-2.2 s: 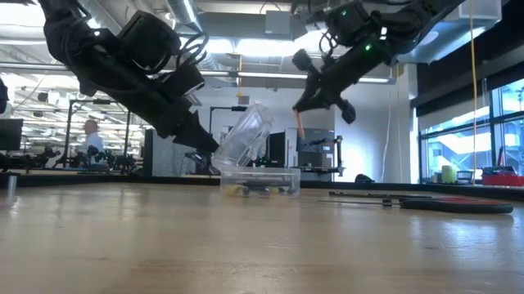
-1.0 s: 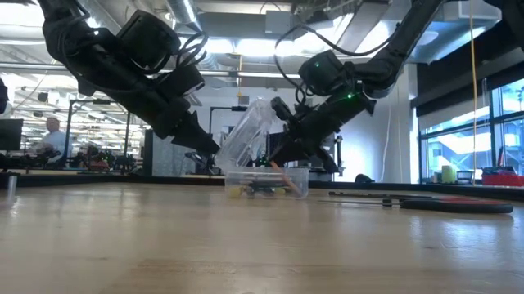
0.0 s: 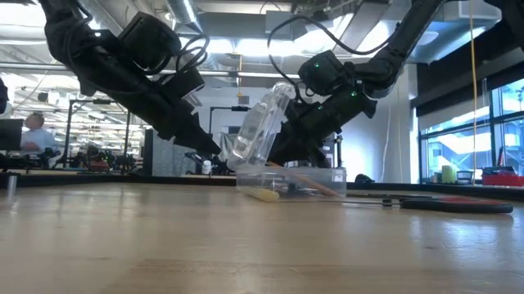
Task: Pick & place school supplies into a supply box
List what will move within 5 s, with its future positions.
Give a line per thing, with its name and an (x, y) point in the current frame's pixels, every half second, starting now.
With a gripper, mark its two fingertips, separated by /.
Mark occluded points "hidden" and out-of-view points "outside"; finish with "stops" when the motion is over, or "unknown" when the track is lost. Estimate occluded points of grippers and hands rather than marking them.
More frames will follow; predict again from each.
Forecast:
clear plastic supply box with hinged lid: (279, 158) (280, 158) (283, 158) (283, 158) (283, 158) (283, 158) (283, 158) (283, 158) (283, 158) (289, 160) (293, 162)
robot's left gripper: (217, 151)/(218, 152) (217, 151)/(218, 152) (217, 151)/(218, 152) (212, 157)/(214, 158) (212, 157)/(214, 158) (212, 157)/(214, 158) (212, 157)/(214, 158) (213, 156)/(214, 157) (219, 158)/(220, 158) (240, 162)/(240, 162) (244, 157)/(244, 157)
robot's right gripper: (265, 161)/(266, 163) (262, 157)/(267, 165) (259, 150)/(263, 159) (283, 125)/(287, 132) (360, 96)/(360, 104) (434, 107)/(422, 114) (455, 174)/(442, 173) (462, 191)/(443, 187) (475, 191)/(450, 185) stops

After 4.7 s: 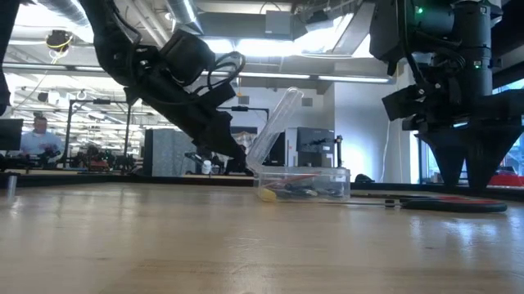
red and black scissors: (436, 204) (436, 204) (438, 205) (436, 205) (431, 204) (431, 202) (448, 194) (465, 185) (475, 180) (466, 154) (410, 144)
robot's right gripper: (478, 191)/(453, 186) (462, 191)/(441, 187) (481, 205)/(458, 199) (477, 207)/(461, 203) (464, 209)/(452, 207) (470, 223)/(457, 218) (469, 222)/(459, 218) (479, 184)/(470, 184) outside (522, 145)/(518, 149) (427, 142)/(430, 147)

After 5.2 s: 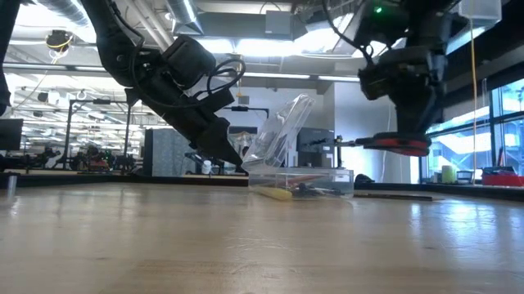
orange pencil: (303, 179) (302, 179) (296, 178) (287, 177) (289, 174) (290, 171) (291, 171) (291, 172) (292, 173) (296, 175) (306, 190)
red and black scissors: (384, 144) (343, 147) (313, 156) (304, 160) (299, 157) (294, 154) (294, 156) (294, 159) (295, 163) (295, 170) (303, 185)
black pencil: (381, 196) (381, 196) (381, 196) (381, 196) (381, 196) (381, 196) (411, 197) (450, 199) (481, 200) stops
robot's right gripper: (403, 144)/(406, 149) (365, 151)/(367, 154) (326, 158)/(328, 159) (322, 164)/(325, 164) (323, 157)/(328, 161) (299, 146)/(307, 152) (297, 153)/(305, 158) (304, 161)/(311, 163) (306, 161)/(314, 164) (311, 161)/(322, 164) (337, 135)/(344, 135)

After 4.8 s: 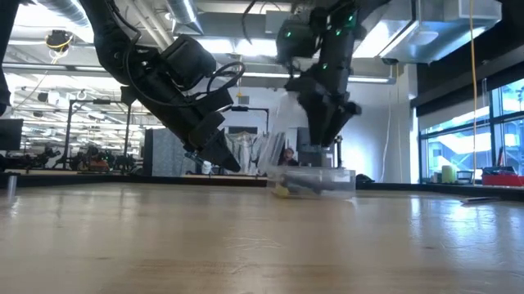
teal pen: hidden hidden hidden hidden hidden hidden hidden hidden hidden (488, 168) (391, 158)
robot's right gripper: (315, 146)/(325, 148) (393, 115)/(396, 115) (433, 130)/(429, 131) (487, 149)/(466, 150) outside outside outside outside outside (490, 172)/(485, 172) (370, 154)/(372, 154)

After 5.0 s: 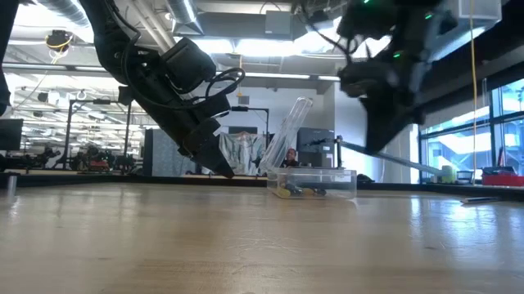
black pencil: (481, 200) (481, 200) (481, 200) (481, 200) (481, 200) (481, 200) (481, 200) (481, 200) (481, 200) (479, 200) (469, 202)
teal pen: (391, 158) (337, 140) (321, 149) (317, 165) (317, 174) (317, 177) stops
robot's right gripper: (370, 154)/(372, 154) (320, 134)/(322, 136) (308, 137)/(310, 139) (306, 162)/(309, 165) (306, 163)/(309, 166) (336, 143)/(342, 150) (423, 114)/(412, 125) (475, 149)/(450, 146) (487, 194)/(459, 186) (480, 203)/(461, 199) (472, 205)/(464, 204)

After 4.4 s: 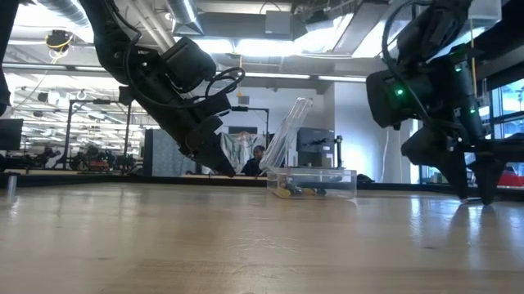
black pencil: (481, 200) (471, 202) (462, 203) (448, 204) (416, 205) (384, 205) (372, 205) stops
robot's right gripper: (485, 203)/(464, 198) (474, 205)/(463, 204) (470, 207)/(468, 207) (392, 202)/(390, 202) (341, 219)/(341, 219) (337, 211)/(334, 210) (330, 186)/(323, 185) (382, 114)/(372, 118) (429, 144)/(416, 146) (429, 159)/(416, 158) (420, 157)/(409, 156)

